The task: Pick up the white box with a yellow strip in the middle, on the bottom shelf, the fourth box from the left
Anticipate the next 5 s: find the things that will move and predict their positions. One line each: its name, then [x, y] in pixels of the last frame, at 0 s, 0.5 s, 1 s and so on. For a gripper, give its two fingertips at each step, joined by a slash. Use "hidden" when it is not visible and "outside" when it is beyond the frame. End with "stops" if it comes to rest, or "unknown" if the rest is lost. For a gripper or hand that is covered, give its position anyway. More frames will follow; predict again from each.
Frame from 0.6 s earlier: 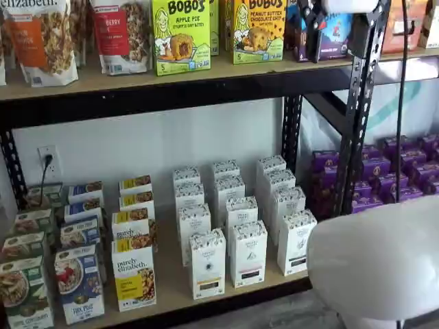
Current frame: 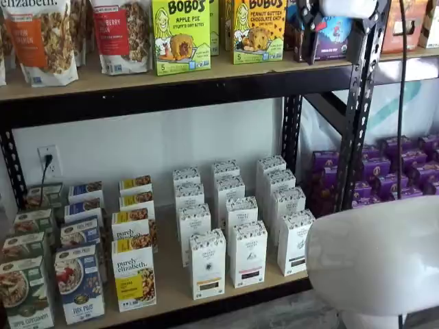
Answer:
gripper: [309, 56]/[351, 58] [301, 73]/[342, 70] [286, 91]/[325, 87] [270, 118]/[308, 112] [256, 142]/[293, 135] [244, 167]/[280, 161] [233, 184]/[268, 176] [222, 194]/[255, 187] [217, 198]/[248, 190] [212, 205]/[241, 199] [210, 215]/[238, 209]

